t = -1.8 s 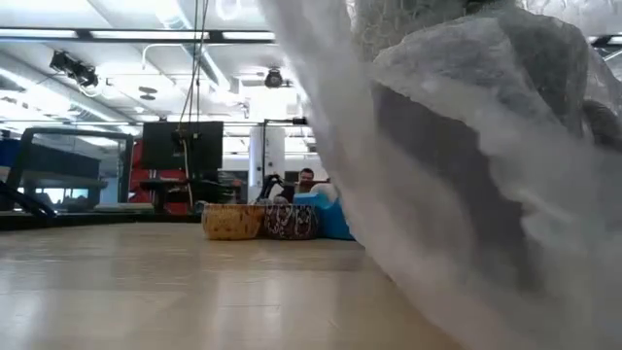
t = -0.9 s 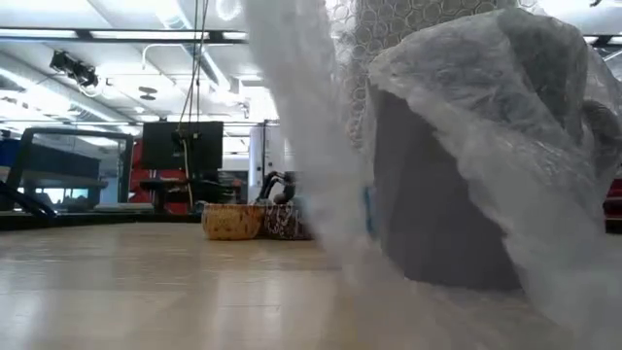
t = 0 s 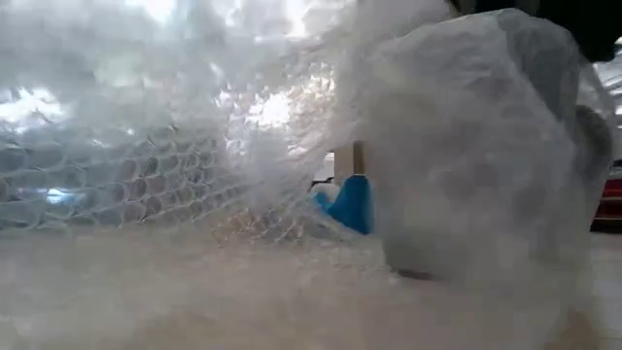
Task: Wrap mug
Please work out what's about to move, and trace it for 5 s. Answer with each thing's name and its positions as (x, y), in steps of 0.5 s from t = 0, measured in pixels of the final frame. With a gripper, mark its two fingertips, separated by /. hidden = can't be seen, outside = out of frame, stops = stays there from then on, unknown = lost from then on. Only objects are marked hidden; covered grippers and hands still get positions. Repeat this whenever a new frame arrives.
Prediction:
grey faceted mug: (479, 156) (459, 157) (459, 157) (459, 157) (459, 157) (459, 157) (459, 157) (459, 155) (460, 154) (465, 157) (469, 157)
clear bubble wrap sheet: (306, 175) (306, 180) (306, 177) (306, 177) (306, 177) (306, 177) (306, 177) (308, 176) (313, 172) (447, 131) (455, 136)
right gripper: (544, 78)/(505, 63) (437, 44)/(420, 39) outside outside outside outside outside outside outside outside outside

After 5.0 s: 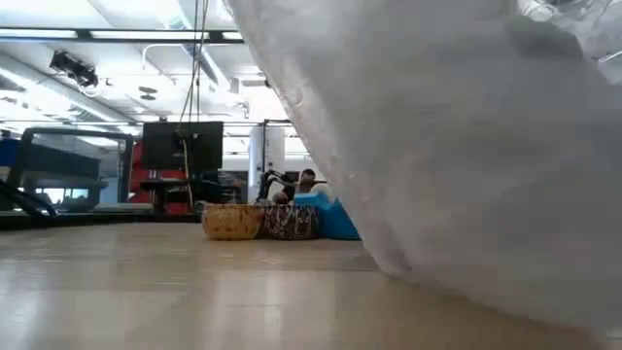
grey faceted mug: (469, 157) (474, 157) (475, 157) (476, 157) (476, 157) (481, 157) (487, 149) (482, 150) (479, 152) (482, 153) (487, 154)
clear bubble wrap sheet: (455, 136) (459, 134) (464, 134) (467, 134) (468, 136) (471, 136) (479, 132) (477, 137) (472, 140) stops

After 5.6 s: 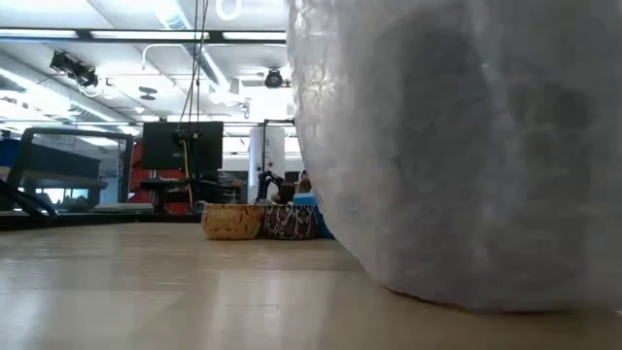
grey faceted mug: (494, 156) (499, 153) (510, 151) (514, 154) (515, 154) (515, 154) (514, 154) (504, 154) (506, 161) (534, 173) (518, 175)
clear bubble wrap sheet: (471, 146) (475, 145) (481, 146) (481, 149) (481, 150) (481, 151) (481, 151) (483, 153) (499, 159) (526, 167) (517, 167)
left gripper: outside outside outside outside (225, 29)/(219, 30) outside outside outside (231, 164)/(213, 174) (353, 189)/(338, 206) (317, 245)/(308, 253)
right gripper: outside outside outside outside outside outside outside outside outside (526, 126)/(512, 126) (512, 111)/(499, 111)

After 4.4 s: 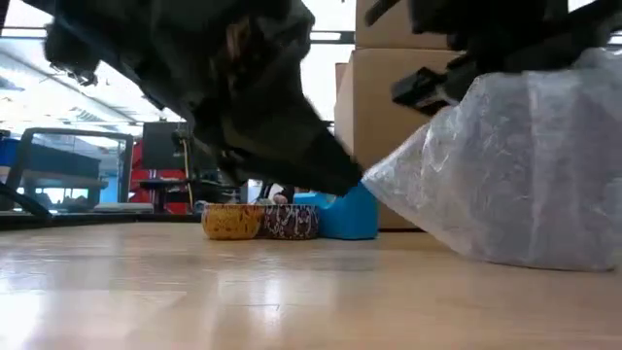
grey faceted mug: (537, 172) (518, 175) (518, 175) (559, 163) (573, 162) (580, 161) (579, 161) (577, 161) (585, 161) (589, 161) (591, 161)
clear bubble wrap sheet: (528, 167) (517, 167) (517, 167) (535, 158) (541, 157) (542, 156) (537, 156) (532, 156) (537, 157) (539, 157) (543, 157)
left gripper: (363, 175)/(346, 193) (315, 246)/(306, 254) (324, 243)/(315, 252) (369, 195)/(360, 204) (383, 135)/(371, 157) (387, 110)/(372, 138) (363, 114)/(349, 136) (320, 79)/(309, 94) (291, 53)/(298, 81) (334, 55)/(339, 92) (396, 49)/(390, 89)
right gripper: (530, 131)/(515, 131) (511, 105)/(498, 105) (517, 136)/(503, 136) (564, 112)/(549, 112) (577, 100)/(562, 100) (584, 96)/(570, 96) (581, 103)/(566, 103) (576, 106)/(561, 106) (552, 84)/(533, 84) (571, 99)/(556, 99) (581, 108)/(566, 108)

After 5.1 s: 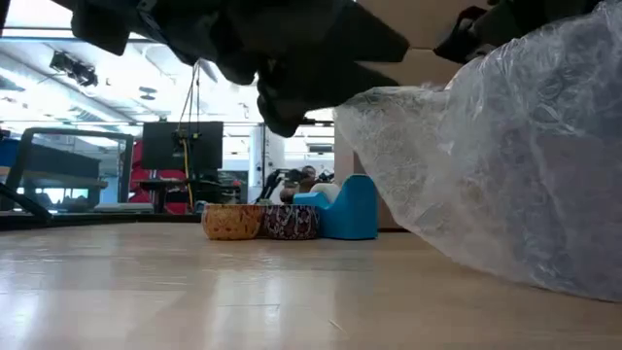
grey faceted mug: (591, 161) (607, 163) (607, 163) (589, 161) (483, 165) (405, 168) (377, 169) (377, 169) (396, 168) (381, 168) (438, 170)
clear bubble wrap sheet: (544, 157) (566, 160) (564, 160) (549, 157) (476, 160) (423, 158) (404, 157) (406, 157) (426, 156) (428, 154) (464, 157)
left gripper: (409, 47)/(400, 87) (396, 52)/(393, 92) (391, 59)/(388, 98) (341, 76)/(344, 108) (246, 35)/(240, 50) (217, 34)/(211, 42) (212, 39)/(206, 46) (212, 41)/(205, 49) stops
right gripper: (581, 109)/(567, 109) (601, 73)/(583, 73) (605, 105)/(590, 105) (578, 112)/(564, 112) (481, 120)/(467, 120) (407, 105)/(392, 105) (385, 110)/(370, 110) (395, 131)/(380, 131) (384, 109)/(369, 109) (381, 136)/(366, 136) (428, 108)/(413, 108)

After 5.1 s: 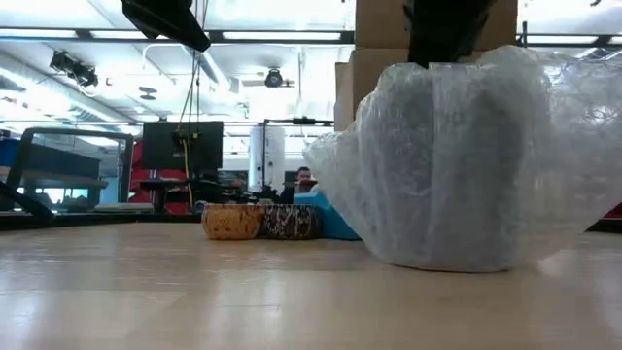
grey faceted mug: (449, 170) (450, 170) (452, 170) (455, 170) (469, 169) (473, 169) (476, 167) (453, 169) (425, 172) (420, 174) (431, 176)
clear bubble wrap sheet: (471, 157) (474, 157) (476, 157) (478, 157) (485, 157) (485, 157) (484, 157) (467, 160) (446, 162) (442, 165) (450, 167)
left gripper: (210, 44)/(203, 52) (209, 45)/(203, 52) (209, 46)/(202, 53) (208, 46)/(201, 55) (208, 47)/(201, 55) (208, 47)/(201, 55) (208, 47)/(201, 55) (226, 82)/(217, 90) (249, 126)/(237, 133) (261, 147)/(249, 154) (268, 153)/(256, 160)
right gripper: (437, 102)/(423, 102) (448, 102)/(434, 102) (459, 102)/(445, 102) (477, 101)/(463, 101) (483, 122)/(468, 122) (481, 120)/(466, 120) (493, 129)/(479, 129) (472, 138)/(457, 138) (442, 147)/(427, 147) (437, 143)/(422, 143) (449, 129)/(435, 129)

